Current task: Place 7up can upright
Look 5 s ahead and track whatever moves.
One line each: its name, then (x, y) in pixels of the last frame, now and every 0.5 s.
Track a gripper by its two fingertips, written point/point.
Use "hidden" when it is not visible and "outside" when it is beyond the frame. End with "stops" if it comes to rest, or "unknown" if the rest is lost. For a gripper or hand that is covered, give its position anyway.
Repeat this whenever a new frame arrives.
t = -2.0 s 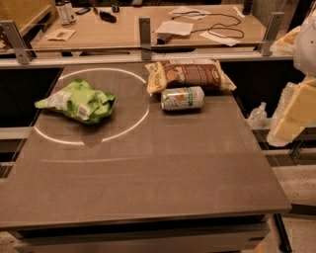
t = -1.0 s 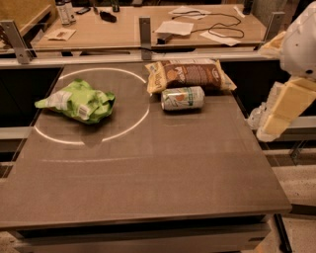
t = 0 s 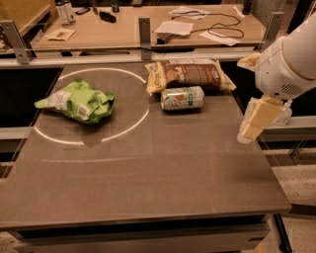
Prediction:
robot gripper: (243, 140)/(238, 64) (231, 134)/(223, 65) (224, 128)/(214, 67) (221, 129)/(210, 68) (215, 130)/(205, 71) (205, 129)/(197, 73) (197, 123)/(191, 71) (190, 121)/(186, 71) (188, 120)/(185, 73) (188, 121)/(186, 74) (192, 124)/(189, 77)

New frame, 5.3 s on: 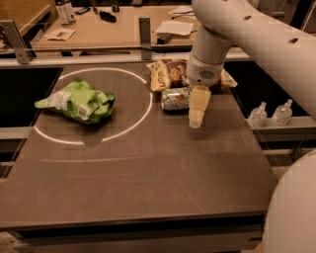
silver and green 7up can: (183, 98) (183, 98) (183, 98) (183, 98) (183, 99) (183, 104) (180, 106) (182, 106) (185, 102) (191, 91) (196, 89)
robot gripper: (195, 126)/(191, 79) (192, 126)/(188, 79) (190, 125)/(186, 78) (187, 125)/(185, 79) (180, 130)/(180, 84) (180, 132)/(180, 90) (179, 130)/(180, 98) (179, 125)/(181, 100) (182, 120)/(183, 96) (186, 107)/(186, 83) (190, 104)/(189, 81)

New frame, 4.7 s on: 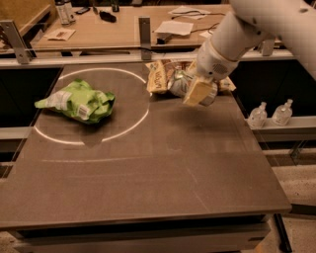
silver and green 7up can: (193, 87) (195, 90) (190, 91) (191, 90) (192, 95) (191, 101) (191, 106) (190, 108) (190, 109) (190, 111) (190, 112)
robot gripper: (187, 103)/(187, 79) (187, 104)/(187, 81) (181, 103)/(181, 82) (182, 102)/(182, 82) (182, 107)/(182, 86) (181, 112)/(181, 91) (180, 117)/(181, 96) (180, 119)/(180, 98) (180, 123)/(178, 101) (185, 131)/(179, 98) (197, 141)/(183, 86)

